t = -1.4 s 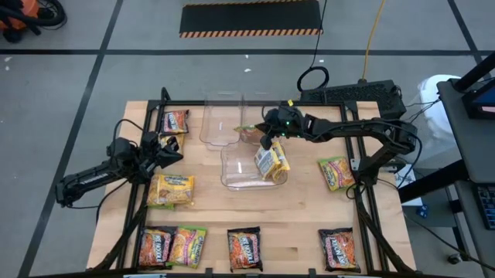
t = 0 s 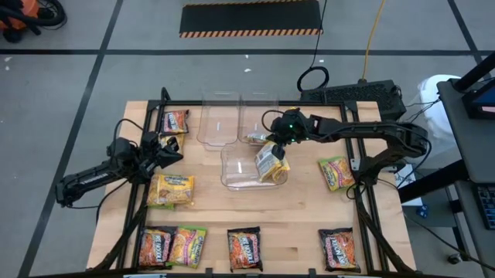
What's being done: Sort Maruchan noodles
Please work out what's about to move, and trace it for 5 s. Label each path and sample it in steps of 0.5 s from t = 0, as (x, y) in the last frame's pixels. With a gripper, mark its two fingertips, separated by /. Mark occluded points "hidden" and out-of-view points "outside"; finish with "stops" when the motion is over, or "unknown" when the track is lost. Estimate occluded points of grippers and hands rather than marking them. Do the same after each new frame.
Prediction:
robot's right gripper: (266, 138)/(266, 138) (269, 143)/(269, 143) (268, 144)/(268, 143) (268, 141)/(269, 137) (283, 140)/(284, 136) (316, 156)/(317, 151) (339, 171)/(340, 166) (337, 183)/(336, 177) (330, 186)/(329, 181) (311, 177)/(310, 171) (283, 142)/(284, 137)

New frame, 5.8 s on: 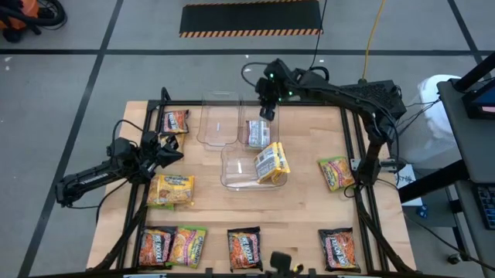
robot's right gripper: (256, 103)/(258, 99) (259, 105)/(260, 101) (259, 116)/(261, 113) (258, 119)/(260, 116) (274, 116)/(275, 112) (310, 130)/(311, 125) (333, 169)/(334, 165) (335, 190)/(335, 186) (333, 196)/(332, 192) (330, 194)/(329, 190) (334, 193)/(333, 188)

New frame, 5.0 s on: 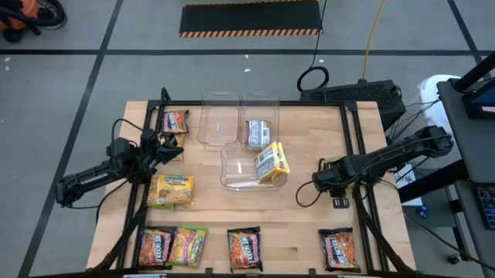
green and pink noodle packet: (336, 173) (336, 172) (330, 166) (327, 166) (324, 165) (324, 160) stops
robot's right gripper: (334, 193)/(333, 188) (334, 190)/(334, 185) (338, 188)/(338, 183) (340, 185)/(340, 185) (328, 184)/(328, 184) (325, 169)/(325, 169) (324, 150)/(324, 150) (319, 165)/(319, 165) (309, 167)/(310, 163) (314, 177)/(315, 172) (315, 176)/(316, 172)

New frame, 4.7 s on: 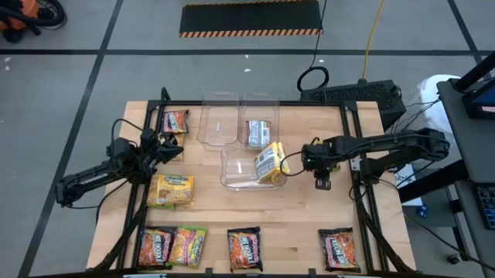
green and pink noodle packet: (324, 157) (324, 157) (325, 155) (326, 147) (326, 145) (326, 145) (328, 143) (330, 140) (327, 135) (316, 127) (302, 118)
robot's right gripper: (315, 176)/(315, 172) (316, 177)/(316, 172) (318, 174)/(319, 170) (319, 163)/(319, 159) (319, 164)/(319, 159) (322, 161)/(323, 158) (325, 156)/(325, 156) (329, 147)/(329, 147) (322, 143)/(322, 143) (315, 123)/(315, 123) (309, 103)/(309, 103)

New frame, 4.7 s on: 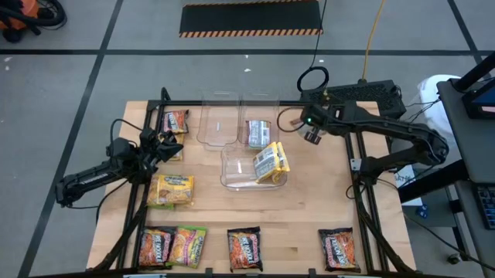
green and pink noodle packet: (309, 124) (296, 114) (283, 104) (271, 101) (259, 109) (258, 115) (259, 120) (260, 126) (258, 129) stops
robot's right gripper: (315, 114)/(315, 114) (305, 96)/(305, 96) (294, 85)/(294, 85) (272, 91)/(272, 91) (265, 101)/(265, 101) (263, 106)/(263, 106) (260, 121)/(260, 121) (257, 134)/(257, 134) (256, 139)/(256, 139) stops

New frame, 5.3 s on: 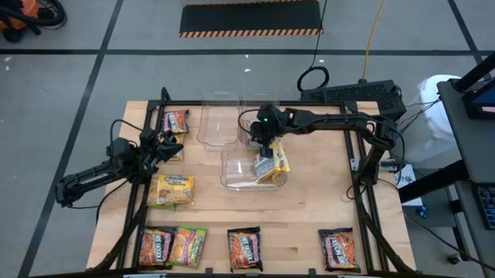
robot's left gripper: (183, 147)/(183, 148) (183, 147)/(183, 148) (183, 147)/(183, 148) (182, 147)/(182, 148) (181, 156)/(181, 157) (173, 168)/(172, 169) (163, 162)/(162, 163) (151, 163)/(151, 164) (165, 159)/(165, 160) (171, 159)/(171, 160) (172, 150)/(172, 151)
robot's right gripper: (250, 140)/(250, 140) (250, 140)/(250, 140) (250, 140)/(250, 137) (259, 114)/(260, 110) (271, 126)/(272, 122) (265, 154)/(266, 149) (262, 160)/(262, 155) stops

